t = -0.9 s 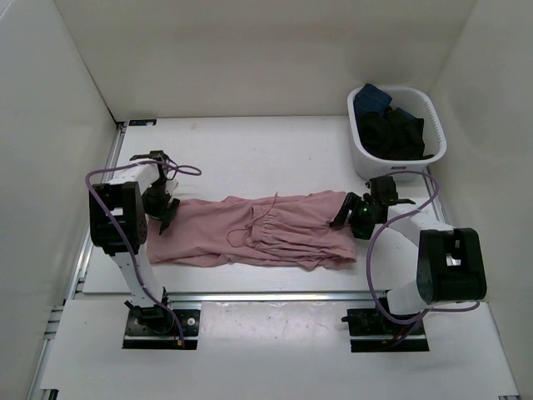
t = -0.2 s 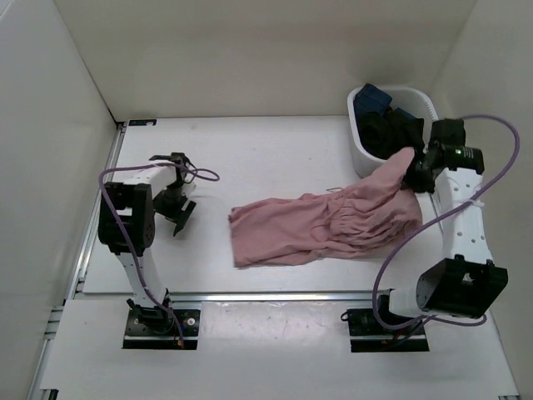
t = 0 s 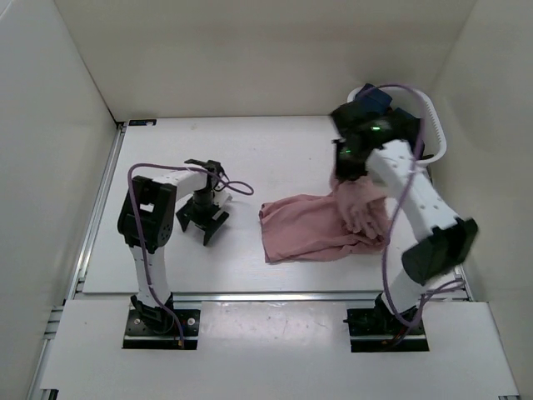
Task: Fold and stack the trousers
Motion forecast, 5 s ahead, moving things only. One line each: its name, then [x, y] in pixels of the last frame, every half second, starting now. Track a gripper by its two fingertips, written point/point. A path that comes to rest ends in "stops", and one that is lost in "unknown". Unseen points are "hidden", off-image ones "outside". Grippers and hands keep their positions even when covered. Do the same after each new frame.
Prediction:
pink trousers: [328, 223] [314, 237] [301, 249] [300, 248] [299, 245] [293, 238] [288, 229] stops
robot's left gripper: [185, 231]/[205, 243] [198, 231]/[217, 243] [188, 229]/[209, 238] [183, 220]/[204, 229] [259, 200]/[271, 222] [234, 236]/[243, 259] [215, 180]/[228, 202] [247, 203]/[258, 228] [239, 231]/[247, 256] [246, 211]/[257, 236] [169, 146]/[198, 155]
robot's right gripper: [343, 181]/[343, 181] [288, 212]/[288, 212] [282, 236]/[282, 236] [282, 245]/[307, 230] [332, 230]/[352, 236] [332, 244]/[338, 248] [315, 224]/[332, 240] [324, 196]/[325, 197] [322, 198]/[322, 198] [322, 175]/[342, 185] [373, 174]/[401, 187]

